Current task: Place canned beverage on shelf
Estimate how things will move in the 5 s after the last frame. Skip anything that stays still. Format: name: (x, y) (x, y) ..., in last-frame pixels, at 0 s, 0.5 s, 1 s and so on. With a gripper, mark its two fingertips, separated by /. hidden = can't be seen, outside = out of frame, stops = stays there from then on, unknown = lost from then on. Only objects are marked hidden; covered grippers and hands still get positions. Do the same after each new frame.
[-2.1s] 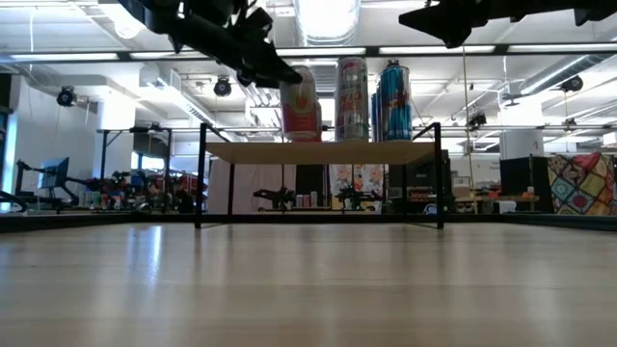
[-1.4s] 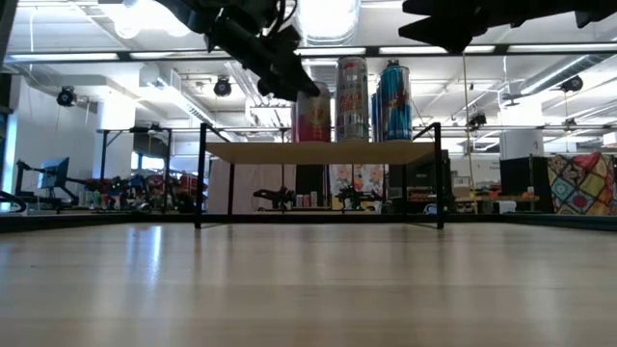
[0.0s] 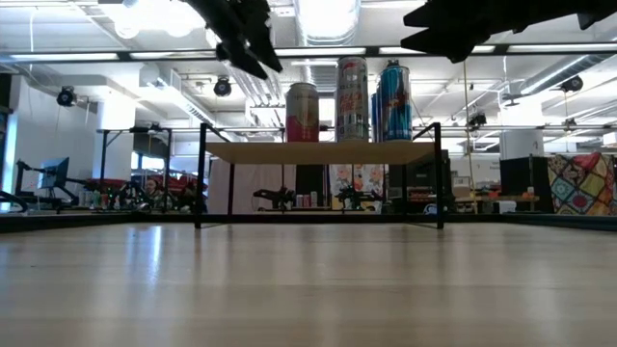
robot's left gripper: (267, 78)/(280, 72) (203, 63)/(217, 41) (147, 73)/(142, 43) (153, 109)/(143, 108) (168, 111)/(170, 112) (61, 121)/(51, 108) outside outside outside outside outside
robot's right gripper: (404, 22)/(400, 43) (405, 20)/(399, 43) (353, 12)/(344, 37) (262, 66)/(268, 98) (234, 103)/(250, 122) (118, 73)/(148, 100) outside/(37, 122) (1, 147)/(48, 173) outside/(45, 158) outside/(28, 182) outside/(48, 208)

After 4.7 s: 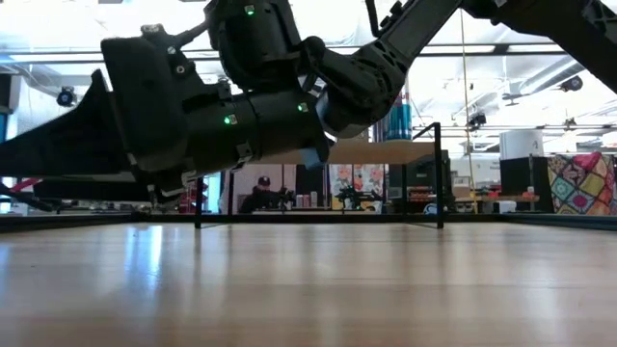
pink and white Spindrift can: hidden (3, 154) (4, 156) (31, 110) (59, 64) (108, 22) (148, 19) (188, 16) (216, 15) (215, 29) (238, 27)
robot's left gripper: outside outside outside outside outside/(2, 96) (118, 18)/outside outside (216, 5)/outside outside (242, 12)/outside (233, 28)/outside
robot's right gripper: outside/(43, 177) outside/(53, 216) (25, 205)/(83, 225) (28, 204)/(85, 224) (41, 187)/(92, 211) (228, 41)/(219, 91) outside/(241, 34) (234, 4)/(216, 65) (232, 2)/(214, 60) (219, 51)/(220, 87) (230, 44)/(238, 74)

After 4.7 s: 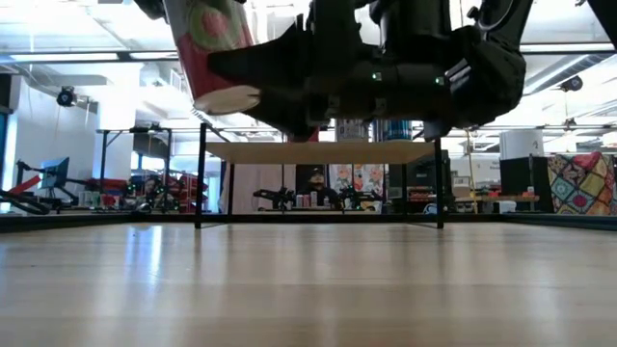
pink and white Spindrift can: (211, 42) (255, 16) (255, 24) (254, 27) (255, 29) (258, 35) (255, 56) (281, 78) (284, 95) (296, 99) (313, 106)
robot's left gripper: (235, 34)/outside (232, 25)/outside (246, 15)/outside (251, 7)/outside (251, 5)/outside (252, 2)/outside (253, 28)/(258, 17) (273, 58)/(282, 49) (276, 81)/(286, 73) (289, 84)/(297, 74) (308, 95)/(317, 86)
robot's right gripper: (217, 60)/(225, 90) (256, 20)/(254, 58) (257, 32)/(256, 65) (256, 38)/(255, 69) (257, 40)/(256, 71) (259, 47)/(259, 78) (300, 81)/(313, 106) (366, 76)/(373, 101) (365, 83)/(376, 101) (365, 87)/(378, 103) (368, 103)/(382, 115)

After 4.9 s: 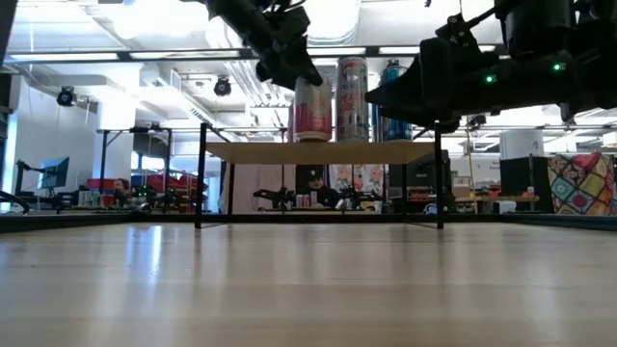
robot's left gripper: (307, 95)/(316, 86) (301, 93)/(309, 86) (302, 95)/(311, 89) (300, 96)/(310, 90) (291, 100)/(305, 94) (258, 70)/(272, 55) (249, 55)/(258, 30) outside (162, 7)/(162, 7) (154, 24)/(154, 24) (172, 59)/(172, 59)
robot's right gripper: (367, 100)/(380, 113) (376, 114)/(389, 125) (378, 115)/(391, 127) (384, 123)/(397, 135) (388, 119)/(400, 132) (387, 97)/(394, 114) (392, 74)/(393, 95) (431, 14)/(429, 20) outside (507, 9)/(506, 9) (503, 14)/(503, 14)

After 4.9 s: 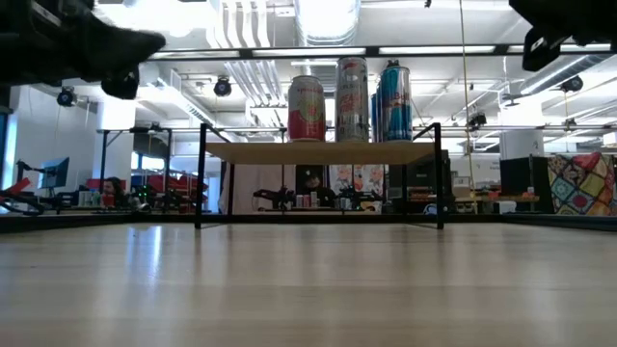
robot's left gripper: (162, 41)/(162, 41) (174, 60)/(174, 60) (175, 54)/(175, 54) (175, 79)/(175, 79) (176, 80)/(176, 80) (170, 66)/(170, 66) (156, 81)/(156, 81) (159, 99)/(159, 99) (166, 70)/(166, 70) (161, 87)/(161, 87) (162, 94)/(162, 94)
robot's right gripper: (504, 12)/(504, 12) (490, 32)/(489, 32) (463, 76)/(463, 76) (480, 79)/(480, 79) (487, 71)/(487, 71) (495, 60)/(495, 61) (495, 65)/(495, 65) (480, 94)/(480, 94) (479, 96)/(478, 96) (477, 73)/(477, 73) (477, 75)/(477, 76)

